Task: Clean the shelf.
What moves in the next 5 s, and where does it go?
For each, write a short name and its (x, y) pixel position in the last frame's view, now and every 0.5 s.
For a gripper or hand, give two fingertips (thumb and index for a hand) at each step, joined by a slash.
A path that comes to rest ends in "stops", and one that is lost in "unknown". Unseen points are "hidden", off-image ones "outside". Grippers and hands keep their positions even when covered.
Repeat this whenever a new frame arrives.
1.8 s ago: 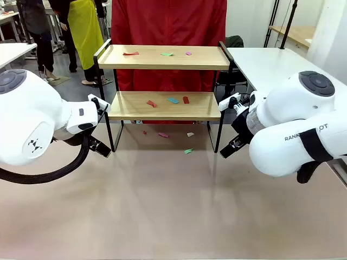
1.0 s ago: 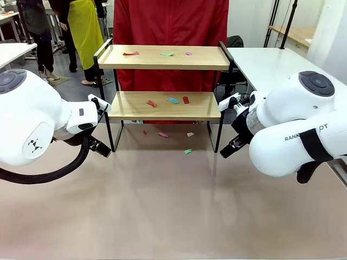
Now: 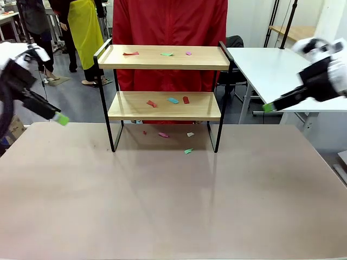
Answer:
robot's left gripper: (68, 123)/(61, 114) (35, 122)/(40, 106) (36, 123)/(41, 106) (33, 124)/(39, 108) (21, 123)/(31, 105) (13, 119)/(25, 102) (15, 115)/(26, 99) stops
robot's right gripper: (281, 100)/(264, 108) (306, 95)/(299, 107) (305, 95)/(300, 108) (310, 97)/(306, 108) (317, 95)/(313, 106) (318, 93)/(315, 104) (320, 93)/(318, 104) stops

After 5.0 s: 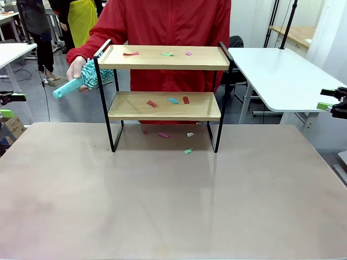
turquoise microfiber duster: (91, 75) (91, 71) (91, 66) (93, 63) (91, 63) (90, 63) (89, 64) stops
hand on the left: (76, 77)/(80, 89) (79, 71)/(81, 83) (81, 66)/(83, 78) (83, 65)/(84, 77) (81, 66)/(83, 78) (80, 66)/(82, 79) (79, 67)/(81, 80) stops
robot's left gripper: (15, 114)/(26, 98) (15, 114)/(26, 98) (15, 114)/(26, 98) (6, 96)/(17, 81) (6, 61)/(2, 48) (41, 73)/(25, 59) (53, 71)/(33, 59) (55, 69)/(33, 57) (73, 81)/(47, 70) (77, 85)/(51, 77) (68, 84)/(64, 83)

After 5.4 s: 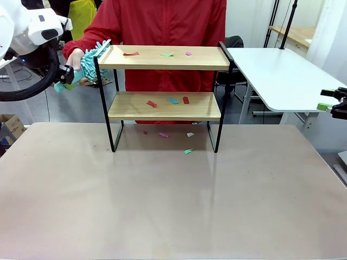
turquoise microfiber duster: (87, 66) (85, 66) (85, 66) (85, 66) (78, 63) (42, 60) (18, 83) (16, 123) (19, 145) (20, 150) (20, 150)
hand on the left: (76, 69)/(80, 82) (74, 68)/(78, 81) (105, 91)/(104, 100) outside outside outside outside outside outside outside outside
robot's left gripper: (72, 87)/(61, 84) (68, 85)/(64, 84) (66, 85)/(63, 84) (67, 86)/(63, 85) (63, 83)/(59, 83) (1, 65)/outside outside outside outside outside outside

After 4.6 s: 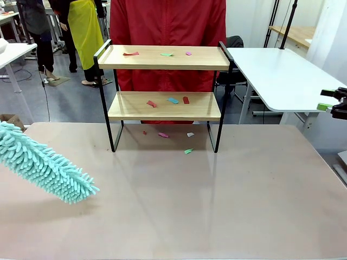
turquoise microfiber duster: (20, 150) (20, 150) (20, 150) (21, 150) (32, 149) (87, 144) (142, 138) (162, 143) (158, 155) (160, 161) (172, 156)
robot's left gripper: outside outside outside outside outside (24, 131)/(28, 127) (92, 148)/(92, 145) (115, 152)/(114, 150) (116, 164)/(115, 162) (117, 171)/(115, 169) (143, 174)/(140, 172)

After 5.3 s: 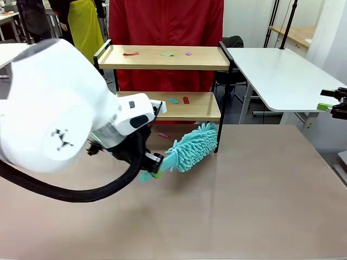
turquoise microfiber duster: (183, 153) (194, 148) (194, 142) (194, 135) (194, 138) (194, 141) (194, 144) (186, 146) (169, 144) (148, 143) (125, 142)
robot's left gripper: (161, 176)/(158, 174) (182, 172)/(178, 171) (187, 162)/(183, 162) (193, 155)/(189, 155) (198, 159)/(194, 159) (204, 175)/(200, 175) (205, 173)/(201, 173) (196, 176)/(192, 176) (176, 174)/(173, 174) (151, 171)/(147, 171) (124, 171)/(120, 171)

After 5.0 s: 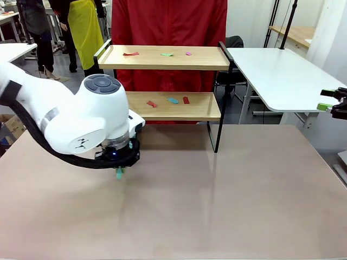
turquoise microfiber duster: (125, 142) (117, 139) (119, 140) (128, 142) (143, 143) (156, 146) (154, 150) (126, 163) (82, 160) (46, 141) (31, 131)
robot's left gripper: (124, 171)/(120, 171) (115, 167)/(111, 167) (115, 168)/(111, 168) (122, 169)/(118, 169) (129, 165)/(125, 164) (133, 167)/(130, 165) (121, 165)/(119, 163) (86, 170)/(84, 167) (15, 165)/(15, 161) outside outside

